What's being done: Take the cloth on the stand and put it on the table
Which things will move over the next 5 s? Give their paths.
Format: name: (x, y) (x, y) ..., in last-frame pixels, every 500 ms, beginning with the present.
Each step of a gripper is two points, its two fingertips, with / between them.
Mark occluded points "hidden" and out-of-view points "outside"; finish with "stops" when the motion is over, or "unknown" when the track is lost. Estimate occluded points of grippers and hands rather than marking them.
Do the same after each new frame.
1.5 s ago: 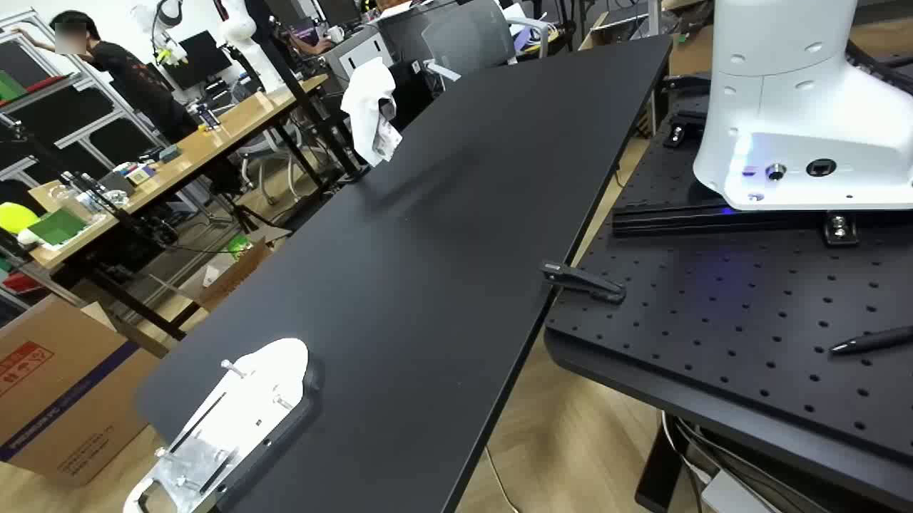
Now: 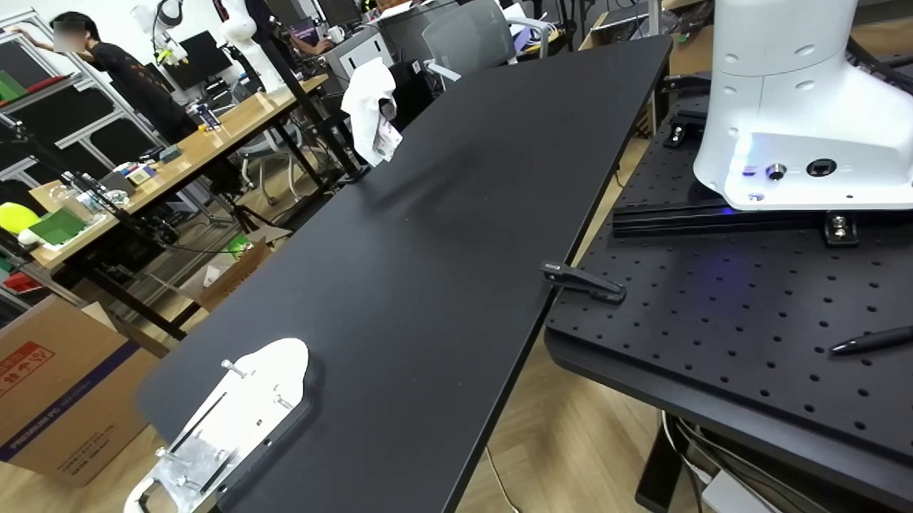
white cloth: (371, 111) (371, 111) (371, 111) (371, 111) (371, 111) (371, 111) (371, 111) (378, 86) (385, 57) (448, 36) (474, 45)
black robot gripper: outside outside outside (378, 47)/(418, 23) (375, 54)/(408, 33) (370, 65)/(393, 47) (366, 76)/(379, 62) (372, 46)/(381, 38) (381, 10)/(387, 7) outside (454, 16)/(459, 14)

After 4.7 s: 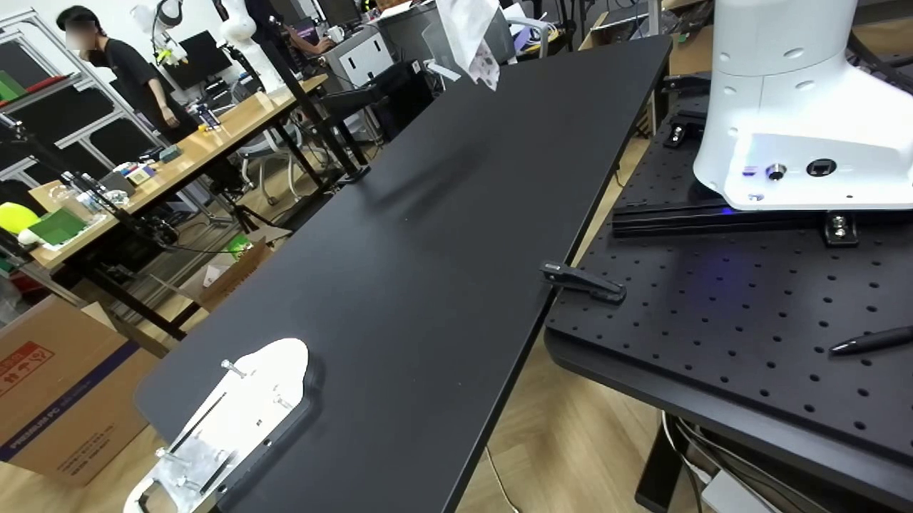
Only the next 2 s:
white cloth: (469, 29) (476, 53) (487, 74) (498, 94) (508, 113)
black robot gripper: outside (454, 16)/(459, 14) (452, 27)/(468, 22) (451, 39)/(477, 31) (449, 50)/(485, 38)

